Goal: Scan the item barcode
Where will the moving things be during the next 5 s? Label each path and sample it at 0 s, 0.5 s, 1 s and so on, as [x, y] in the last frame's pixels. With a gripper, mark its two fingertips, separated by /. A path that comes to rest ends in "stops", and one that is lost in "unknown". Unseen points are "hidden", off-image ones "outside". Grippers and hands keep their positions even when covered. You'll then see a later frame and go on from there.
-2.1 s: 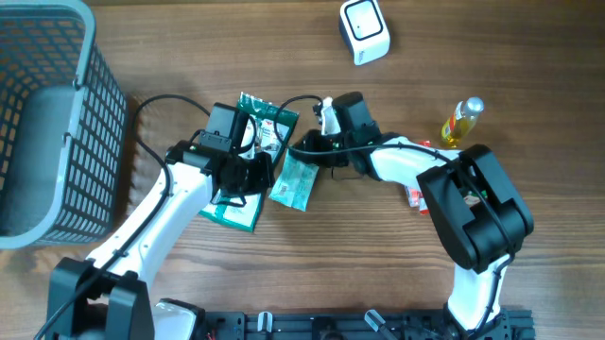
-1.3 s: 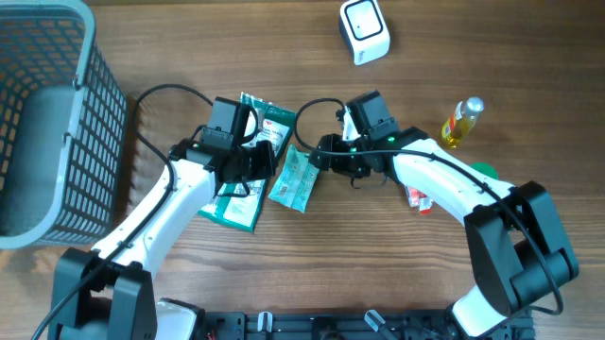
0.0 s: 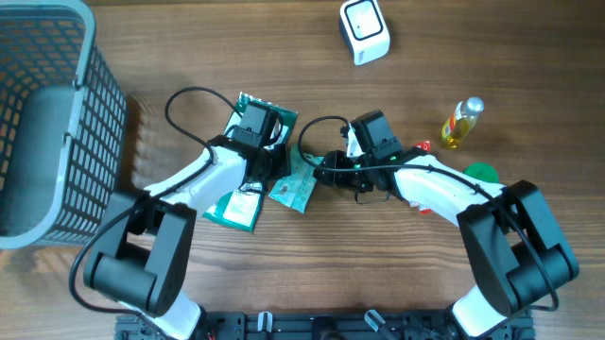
small light teal packet: [295, 179] [295, 179] [297, 180] [297, 180] [298, 179] [299, 178] [300, 178] [300, 178] [300, 178] [304, 181] [310, 185]
robot's left gripper: [283, 167]/[284, 167] [293, 169]/[293, 169] [294, 173]/[294, 173] [294, 173]/[294, 173] [294, 172]/[294, 172] [271, 140]/[271, 140] [179, 147]/[214, 132] stops
robot's right gripper: [315, 174]/[333, 178] [315, 174]/[333, 179] [310, 174]/[327, 178] [304, 171]/[312, 174] [309, 167]/[311, 168] [309, 167]/[311, 167] [310, 167]/[312, 167] [310, 167]/[312, 167] [310, 167]/[312, 167] [317, 151]/[319, 151] [319, 172]/[320, 172]

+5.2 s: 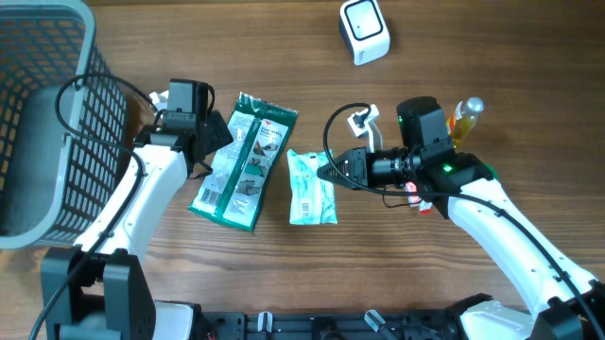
small light teal packet: [312, 187] [336, 151] [360, 115] [388, 57] hidden hidden [368, 13] [365, 13] [381, 145] [384, 165] [387, 185]
robot's right gripper: [320, 173]/[322, 173] [341, 167]/[343, 168] [366, 122]/[369, 122] [387, 33]/[391, 31] [374, 4]/[377, 2] outside [359, 16]/[361, 15] [376, 8]/[379, 7] [381, 153]/[384, 153] [367, 165]/[395, 164] [287, 160]/[319, 162]

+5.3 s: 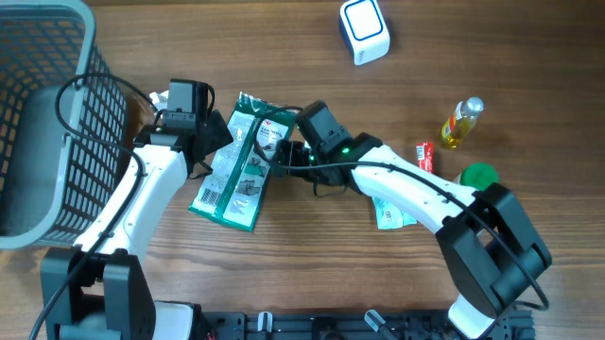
large green and white 3M package: [244, 161] [244, 161] [244, 161] [244, 161] [244, 161] [250, 164] [266, 169] stops
robot's left gripper: [175, 150]/[217, 131] [175, 150]/[217, 131] [175, 150]/[217, 131] [184, 146]/[211, 134] [195, 143]/[195, 143] [207, 153]/[207, 153] [233, 169]/[233, 169] [236, 157]/[236, 157] [241, 162]/[241, 162] stops
robot's right gripper: [273, 164]/[309, 172] [273, 165]/[309, 172] [273, 165]/[309, 171] [273, 165]/[309, 171] [273, 165]/[309, 171] [273, 165]/[309, 171] [278, 171]/[313, 176] [279, 173]/[313, 179] [278, 173]/[313, 179] [280, 177]/[314, 183] [269, 190]/[289, 194]

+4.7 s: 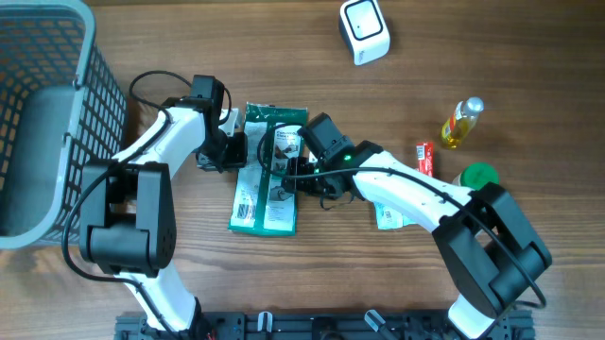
robot's right gripper: [284, 184]/[309, 188] [257, 190]/[275, 196] [273, 177]/[285, 182] [275, 176]/[285, 180] [276, 175]/[281, 177] [271, 175]/[278, 177] [267, 175]/[272, 177] stops

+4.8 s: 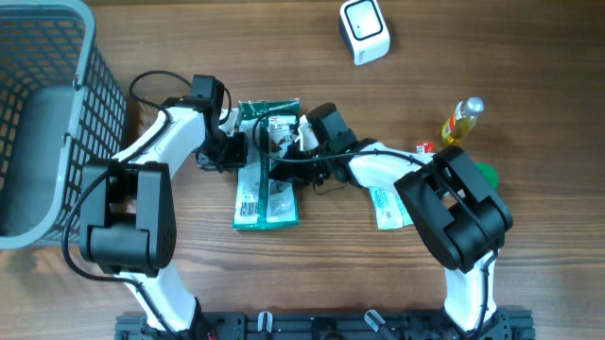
large green and white 3M package: [267, 164] [268, 164] [268, 164] [268, 164] [274, 160] [284, 153] [333, 69] [373, 21] [374, 5] [371, 8] [371, 11]
robot's left gripper: [243, 166]/[243, 166] [236, 151]/[236, 151] [195, 134]/[199, 133] [170, 137]/[215, 133] stops
robot's right gripper: [271, 176]/[272, 176] [271, 176]/[272, 176] [271, 176]/[272, 176] [271, 176]/[272, 176] [272, 176]/[272, 177] [287, 169]/[287, 169] [352, 35]/[352, 34] outside outside [329, 17]/[329, 17] [331, 23]/[332, 23]

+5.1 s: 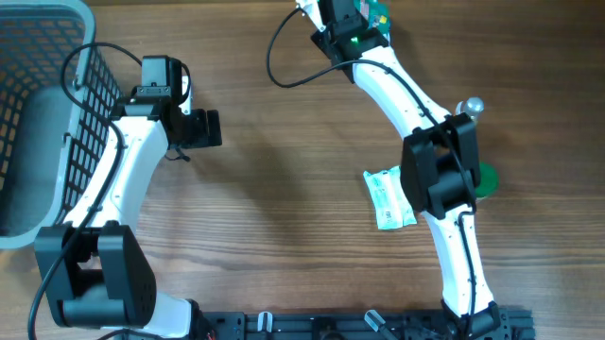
large green and white 3M package: [371, 11] [356, 87] [350, 146] [344, 162] stops
robot's right gripper: [335, 20]/[336, 20] [359, 90]/[359, 90] [348, 152]/[374, 149] [338, 136]/[382, 131] [314, 77]/[357, 74] [315, 76]/[358, 73] [357, 21]/[416, 15] [483, 162]/[550, 154] [484, 177]/[548, 169] [436, 170]/[492, 161] [414, 183]/[466, 170]

